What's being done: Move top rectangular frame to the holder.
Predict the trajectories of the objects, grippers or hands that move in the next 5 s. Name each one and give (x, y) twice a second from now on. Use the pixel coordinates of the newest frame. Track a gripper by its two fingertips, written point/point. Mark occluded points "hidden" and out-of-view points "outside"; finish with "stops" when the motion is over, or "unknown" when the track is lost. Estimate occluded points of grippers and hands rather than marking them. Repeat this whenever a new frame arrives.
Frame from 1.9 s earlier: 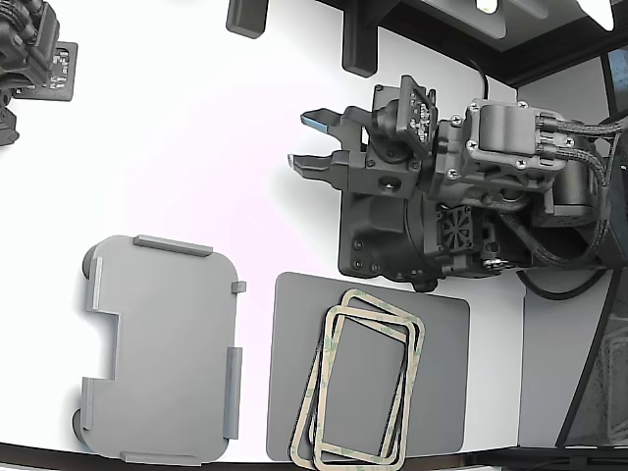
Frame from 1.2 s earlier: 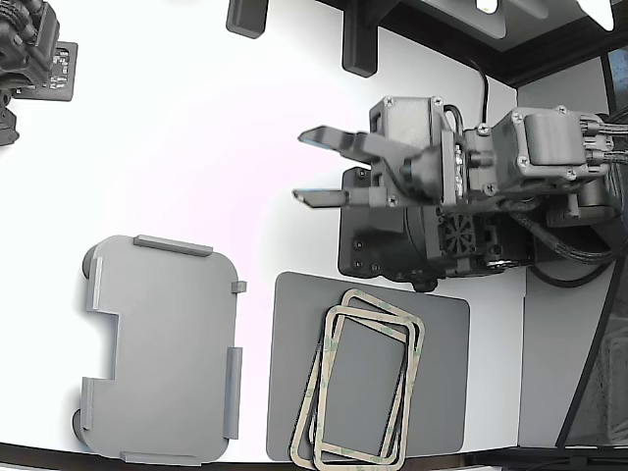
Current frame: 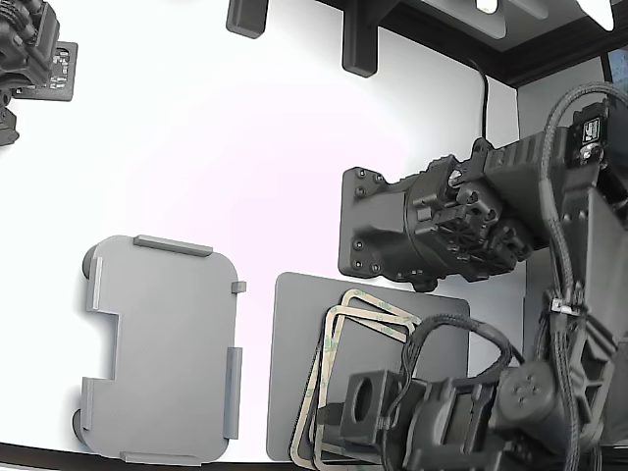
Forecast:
beige rectangular frame: (365, 391) (365, 391) (365, 391) (365, 391) (365, 391) (365, 391) (367, 391) (379, 406) (376, 455) (264, 412) (170, 350)
right gripper: (322, 446)/(317, 416) (326, 463)/(321, 441) (328, 465)/(323, 443) (312, 461)/(307, 444) (313, 455)/(309, 439) (314, 449)/(310, 434) (315, 442)/(312, 433) (326, 440)/(323, 434) (326, 428)/(322, 421) (282, 337)/(278, 340) (229, 291)/(225, 297)

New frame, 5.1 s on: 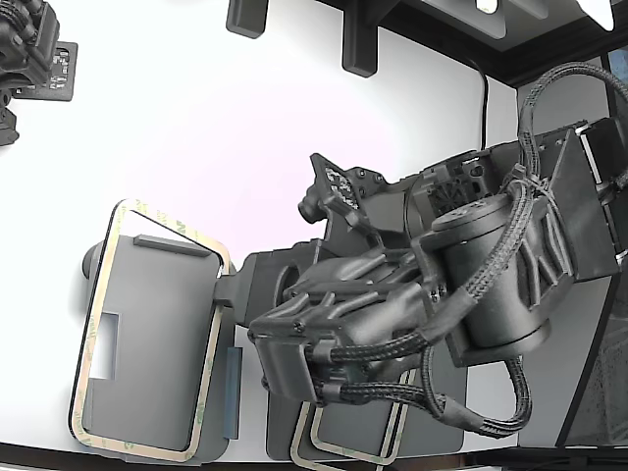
beige rectangular frame: (153, 338) (173, 366) (169, 355) (170, 352) (171, 352) (169, 353) (170, 353) (165, 352) stops
right gripper: (218, 286)/(214, 291) (229, 309)/(225, 315) (225, 299)/(221, 304) (225, 299)/(222, 304) (227, 300)/(223, 305) (226, 300)/(222, 305) (226, 300)/(222, 305) (226, 296)/(221, 308) (220, 275)/(206, 301) (235, 211)/(215, 244) (274, 117)/(266, 168)

